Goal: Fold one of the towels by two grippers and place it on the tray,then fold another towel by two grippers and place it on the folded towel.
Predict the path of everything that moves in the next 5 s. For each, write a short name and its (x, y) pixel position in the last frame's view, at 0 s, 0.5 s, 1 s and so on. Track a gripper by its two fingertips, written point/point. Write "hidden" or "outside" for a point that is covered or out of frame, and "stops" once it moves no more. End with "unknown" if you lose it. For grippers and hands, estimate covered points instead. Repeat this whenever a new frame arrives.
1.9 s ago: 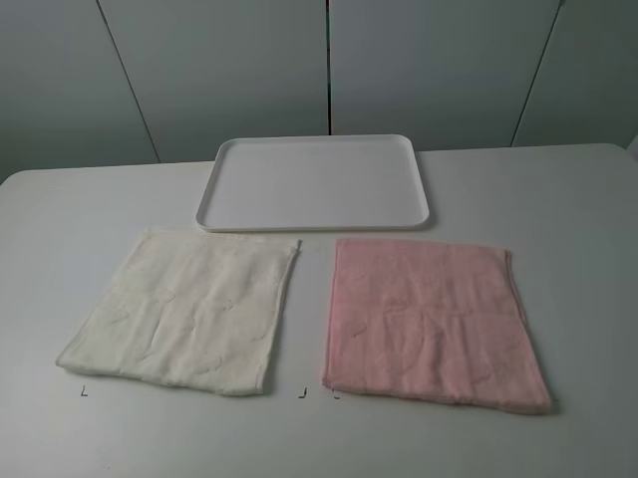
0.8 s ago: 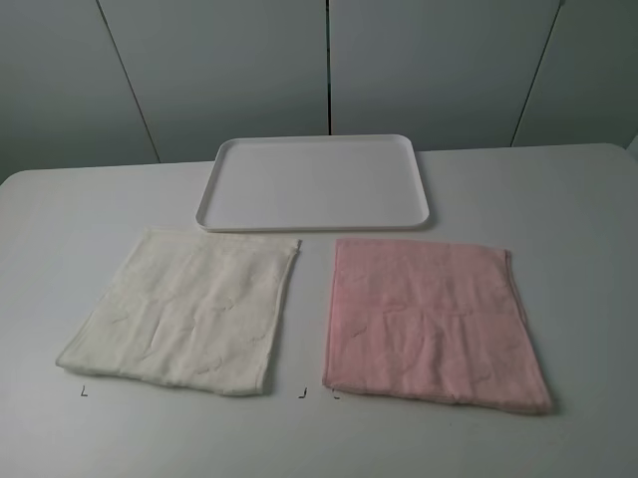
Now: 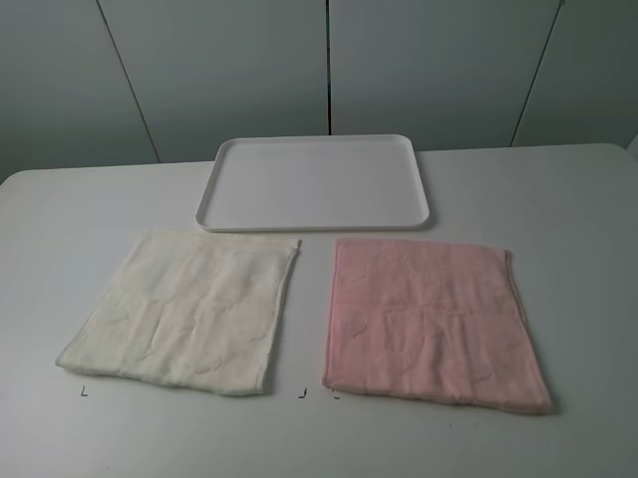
left gripper: outside outside outside outside (41, 336)/(31, 277) (59, 371)/(54, 313) (59, 381)/(59, 328) (62, 378)/(60, 331) (64, 376)/(62, 330) (69, 370)/(66, 329) (72, 364)/(70, 332)
right gripper: outside outside outside (502, 217)/(517, 236) (413, 289)/(415, 325) (349, 318)/(343, 365) (301, 334)/(298, 380) (267, 360)/(265, 407) (244, 359)/(244, 405) (248, 365)/(246, 412) (250, 369)/(248, 406)

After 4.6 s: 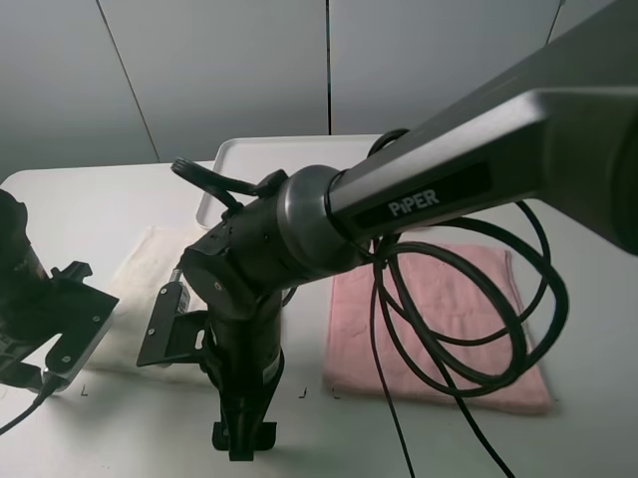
cream towel: (186, 309) (187, 310) (187, 311) (188, 309) (190, 295) (195, 284) (198, 275) stops
left gripper: (70, 368)/(68, 329) (73, 362)/(71, 334) (75, 355)/(74, 339) (78, 346)/(77, 340) (78, 327)/(77, 321) (91, 289)/(90, 283) (108, 262)/(104, 255) (120, 255)/(115, 236) (120, 263)/(72, 253) (121, 269)/(65, 267) (124, 284)/(71, 285)
right gripper: (249, 366)/(247, 413) (250, 370)/(249, 403) (251, 374)/(250, 392) (252, 367)/(253, 374) (259, 322)/(259, 328) (267, 276)/(269, 282) (271, 252)/(274, 258) (247, 268)/(289, 245) (257, 270)/(323, 247) (256, 278)/(327, 261) (254, 282)/(325, 267)

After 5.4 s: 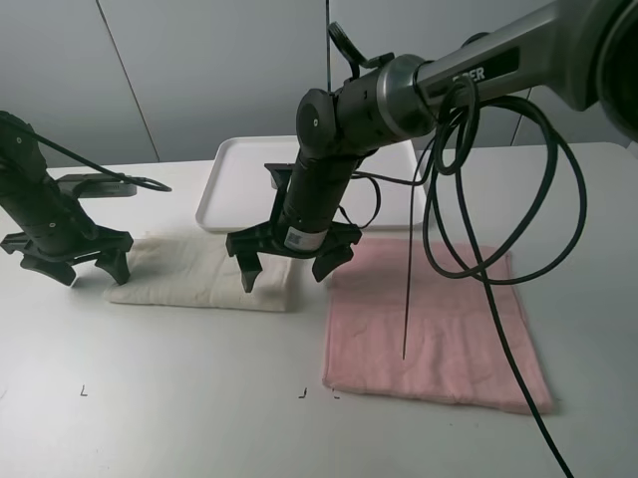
cream towel: (202, 273) (202, 273) (201, 273) (193, 268) (167, 269) (160, 270) stops
left gripper: (124, 284)/(71, 285) (124, 284)/(71, 285) (124, 284)/(71, 285) (124, 284)/(71, 285) (124, 284)/(71, 285) (124, 284)/(71, 285) (129, 275)/(76, 278) (121, 195)/(66, 200) (119, 183)/(64, 188) stops
right gripper: (248, 292)/(318, 281) (255, 290)/(300, 283) (262, 289)/(281, 284) (251, 264)/(262, 258) (192, 243)/(204, 242) (155, 257)/(168, 260) (151, 264)/(163, 265) (143, 261)/(162, 268) (159, 252)/(185, 263) (179, 244)/(211, 257) (186, 243)/(224, 260)

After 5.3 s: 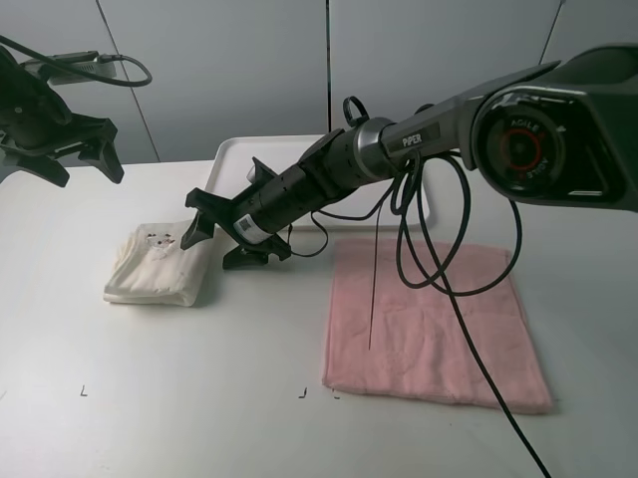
cream towel: (161, 266) (161, 266) (154, 269) (232, 220) (311, 171) (320, 176) stops
left gripper: (119, 182)/(64, 186) (119, 183)/(64, 186) (119, 183)/(64, 187) (118, 185)/(63, 188) (118, 186)/(63, 189) (120, 187)/(65, 190) (136, 191)/(85, 193) (183, 207)/(147, 201) (245, 234)/(230, 205) (302, 300)/(297, 258) (322, 346)/(320, 300)
right gripper: (182, 248)/(223, 267) (171, 259)/(208, 273) (180, 268)/(191, 270) (254, 218)/(265, 221) (328, 167)/(339, 171) (322, 141)/(367, 162) (366, 139)/(426, 146) (455, 168)/(501, 175) (553, 189)/(553, 244) (567, 254)/(591, 346) (562, 288)/(598, 386)

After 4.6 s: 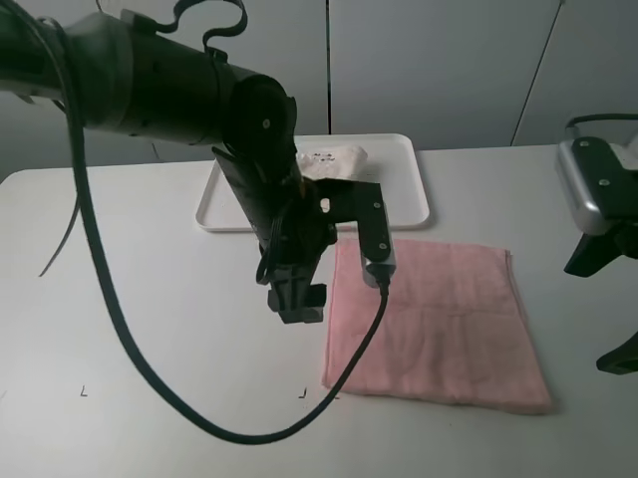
left gripper: (314, 317)/(311, 274) (324, 353)/(322, 307) (335, 389)/(333, 340) (339, 403)/(337, 354) (339, 403)/(337, 354) (339, 403)/(337, 354) (339, 403)/(337, 354) (339, 403)/(337, 354) (344, 395)/(342, 354) (344, 373)/(343, 362) (344, 359)/(343, 353)
right gripper: (565, 270)/(597, 365) (561, 293)/(598, 391) (557, 316)/(599, 416) (536, 340)/(579, 439) (513, 360)/(556, 456) (513, 368)/(553, 461) (512, 370)/(549, 461) (517, 382)/(523, 405) (520, 384)/(522, 399) (519, 386)/(520, 400) (510, 386)/(509, 399)

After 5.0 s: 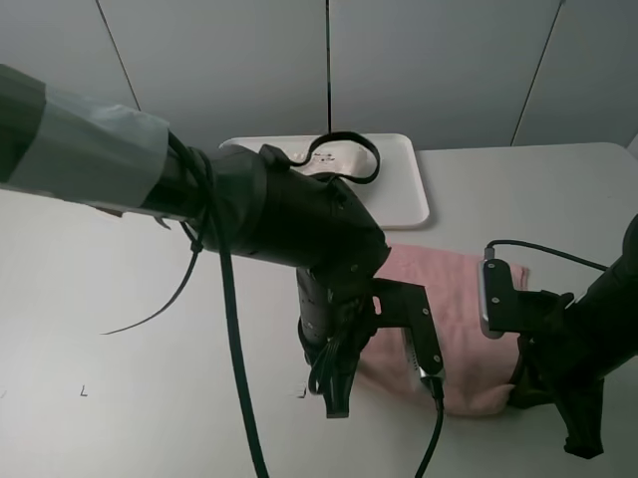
pink towel: (433, 326) (434, 295) (432, 280) (437, 265) (437, 273) (438, 281) stops
left gripper: (344, 358)/(343, 353) (349, 276)/(349, 270) (359, 237)/(359, 231) (359, 212)/(359, 206) (358, 219)/(347, 213) (357, 225)/(334, 219) (361, 241)/(306, 222) (354, 260)/(299, 245) (350, 276)/(296, 263) stops
right gripper: (509, 386)/(508, 399) (499, 339)/(496, 349) (497, 273)/(496, 281) (518, 253)/(519, 261) (498, 256)/(516, 259) (479, 259)/(514, 257) (497, 261)/(582, 268) (498, 260)/(582, 274) (497, 263)/(579, 281) (491, 278)/(570, 296) (491, 279)/(567, 301)

